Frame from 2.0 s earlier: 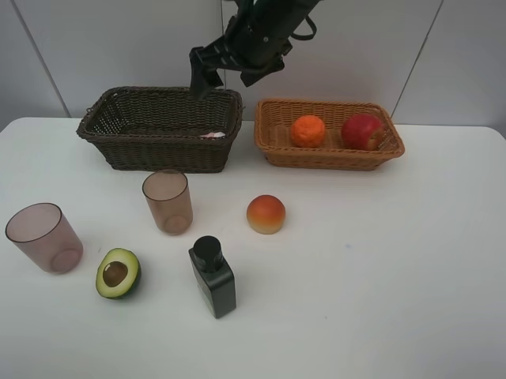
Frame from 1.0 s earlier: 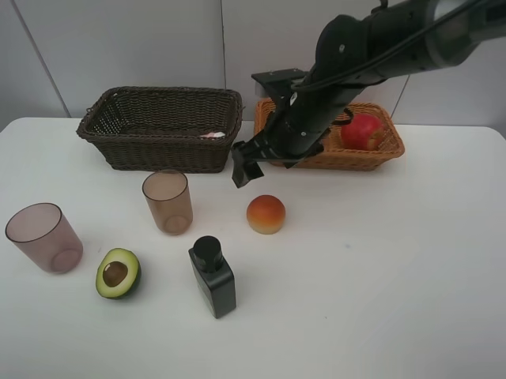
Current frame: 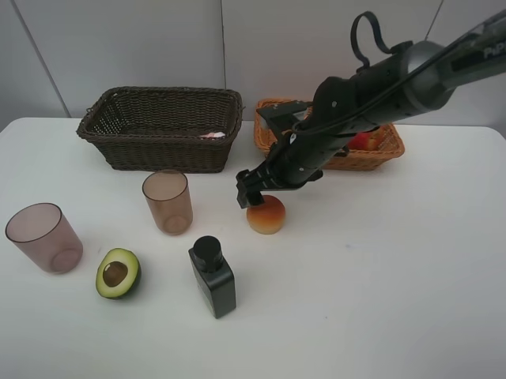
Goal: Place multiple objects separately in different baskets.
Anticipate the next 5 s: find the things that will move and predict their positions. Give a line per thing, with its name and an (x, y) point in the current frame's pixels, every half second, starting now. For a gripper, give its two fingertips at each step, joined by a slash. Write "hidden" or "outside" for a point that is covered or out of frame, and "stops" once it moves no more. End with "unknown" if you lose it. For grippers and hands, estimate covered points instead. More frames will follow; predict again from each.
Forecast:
peach: (266, 214) (266, 214) (266, 214) (267, 208) (270, 200) (272, 192) (299, 146) (326, 97) (327, 96) (326, 97) (329, 122)
right gripper: (243, 208)/(291, 189) (244, 216)/(290, 197) (246, 224)/(290, 205) (248, 219)/(289, 202) (251, 210)/(288, 194) (254, 202)/(288, 187) (280, 153)/(315, 141) (308, 102)/(343, 93) (309, 100)/(344, 92) (308, 102)/(342, 94) (304, 103)/(346, 97)

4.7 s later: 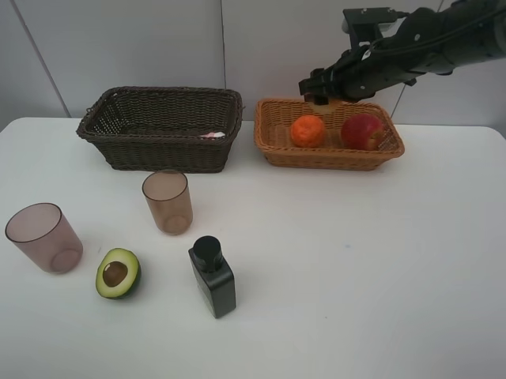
peach: (326, 97) (331, 139) stops
right gripper: (308, 102)/(342, 94) (301, 104)/(348, 99) (301, 104)/(348, 99) (295, 90)/(345, 84) (323, 87)/(367, 88) (392, 119)/(429, 123) (462, 160)/(496, 161) outside outside outside outside

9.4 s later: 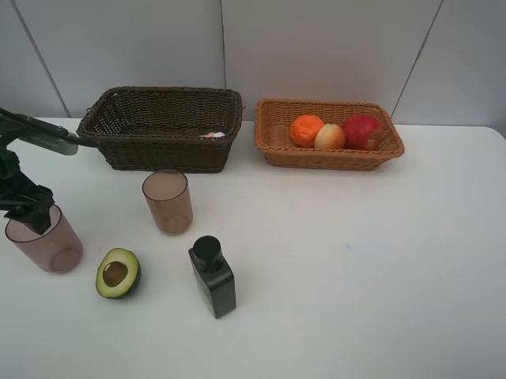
translucent pink cup: (44, 238) (46, 235) (47, 233) (48, 231) (48, 231) (46, 233) (36, 214) (32, 136) (40, 84) (72, 69) (105, 98)
left gripper: (43, 233)/(37, 230) (41, 232)/(36, 230) (39, 231)/(34, 231) (37, 231)/(32, 231) (37, 231)/(32, 232) (35, 232)/(30, 233) (22, 216)/(17, 218) (15, 140)/(11, 142) (21, 87)/(17, 88) (58, 68)/(54, 70) (94, 96)/(90, 97)

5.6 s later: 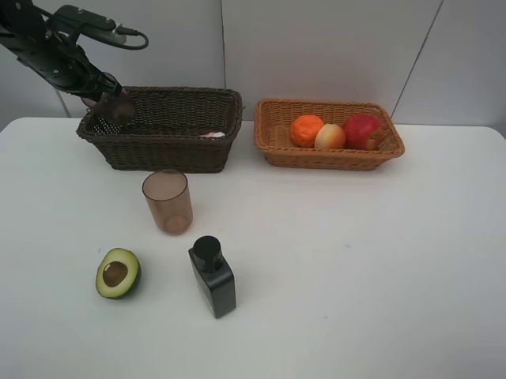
translucent pink cup: (109, 100) (113, 108) (124, 117) stops
left gripper: (99, 100)/(95, 102) (105, 101)/(93, 104) (112, 108)/(89, 107) (111, 109)/(87, 106) (95, 95)/(70, 85) (114, 92)/(82, 78) (141, 118)/(102, 94) (155, 150)/(114, 126) (161, 178)/(122, 155) (167, 195)/(131, 173) (165, 199)/(139, 184)

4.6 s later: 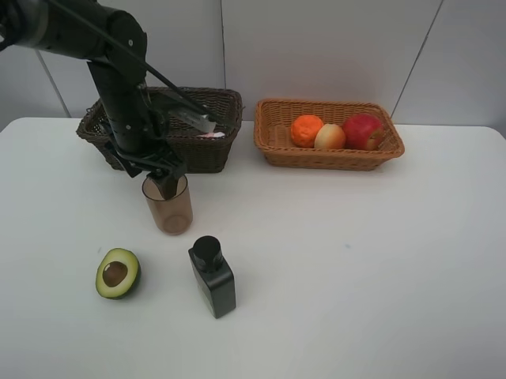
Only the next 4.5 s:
translucent brown cup: (168, 202) (168, 202) (168, 202) (165, 201) (166, 201) (164, 190) (163, 148) (157, 100) (140, 80) (139, 65)
left gripper: (168, 199)/(133, 177) (164, 199)/(141, 186) (159, 199)/(149, 196) (156, 197)/(151, 197) (156, 196)/(151, 197) (154, 185)/(149, 186) (152, 142)/(147, 143) (144, 94)/(139, 94) (129, 76)/(124, 77) (128, 59)/(123, 60)

